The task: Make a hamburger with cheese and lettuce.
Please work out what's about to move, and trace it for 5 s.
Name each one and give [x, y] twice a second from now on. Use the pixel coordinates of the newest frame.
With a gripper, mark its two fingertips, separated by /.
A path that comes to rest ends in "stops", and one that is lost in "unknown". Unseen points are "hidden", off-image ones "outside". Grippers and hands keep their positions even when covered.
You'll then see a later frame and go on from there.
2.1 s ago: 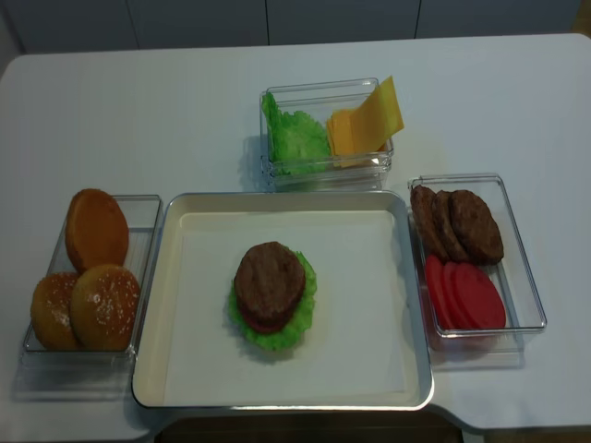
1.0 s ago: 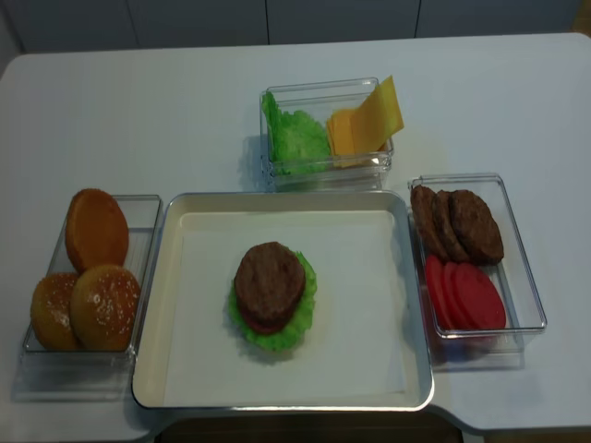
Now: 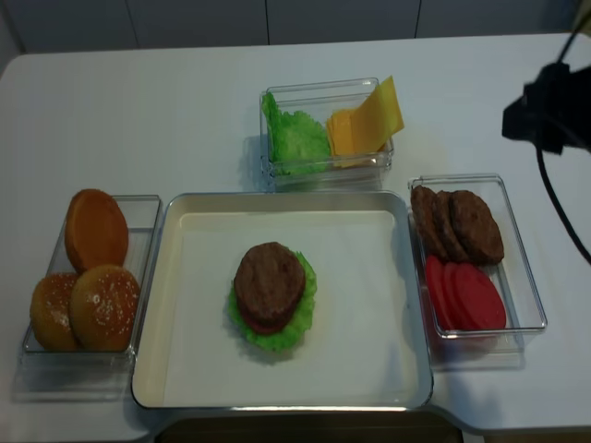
black robot gripper: [504, 135]/[549, 150] [468, 103]/[508, 112] [437, 71]/[471, 84] [414, 62]/[443, 78] [399, 79]/[428, 93] [385, 95]/[413, 107] [380, 103]/[407, 114] [380, 104]/[406, 115] [383, 108]/[402, 115] [385, 109]/[399, 114] [387, 109]/[395, 113]

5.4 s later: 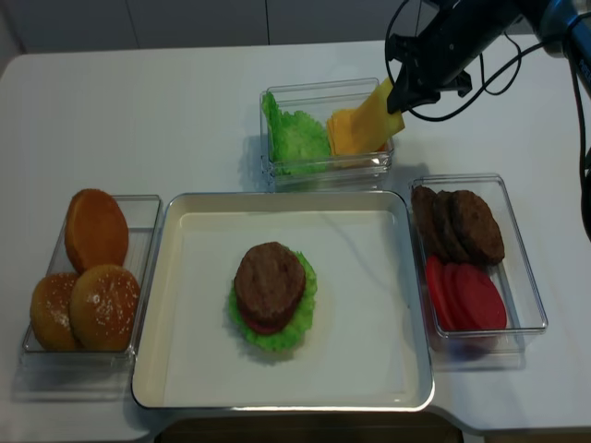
yellow cheese slice: [377, 118] [379, 109] [383, 94] [386, 66] [350, 61] [339, 83] [301, 135] [263, 197] [263, 248] [257, 267] [256, 279]
black robot gripper: [389, 110]/[392, 112] [390, 98]/[393, 100] [387, 82]/[391, 83] [386, 50]/[390, 52] [353, 50]/[356, 52] [338, 73]/[342, 76] [297, 123]/[302, 127] [259, 183]/[265, 187] [257, 232]/[263, 236] [250, 252]/[256, 256] [250, 264]/[256, 269]

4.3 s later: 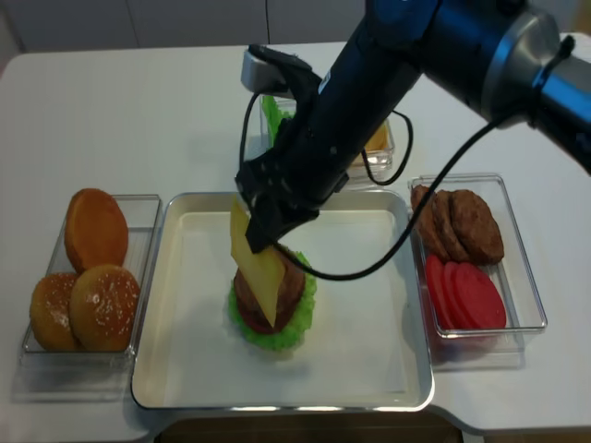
yellow cheese slice: [258, 262] [257, 275] [257, 285] [262, 281] [266, 278] [267, 277] [271, 277] stops
black robot gripper: [250, 247]/[256, 252] [250, 260]/[256, 264] [250, 270]/[256, 275] [262, 262]/[267, 266] [272, 254]/[277, 258] [273, 253]/[280, 256] [274, 256]/[290, 248] [288, 246]/[319, 228] [306, 226]/[347, 201] [341, 205]/[385, 177] [427, 228]/[468, 200]

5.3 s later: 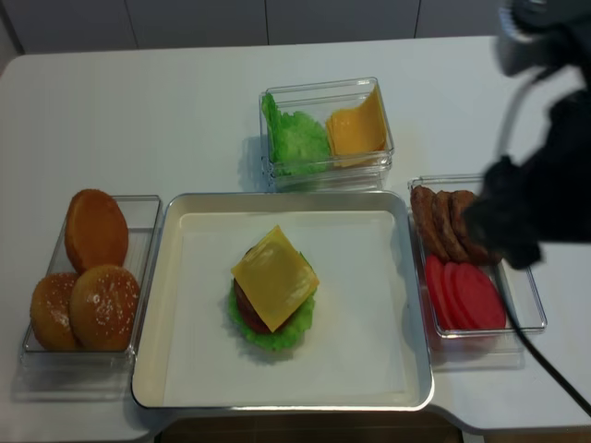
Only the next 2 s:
black robot gripper: [515, 268]/[545, 240] [574, 300]/[589, 286] outside outside outside

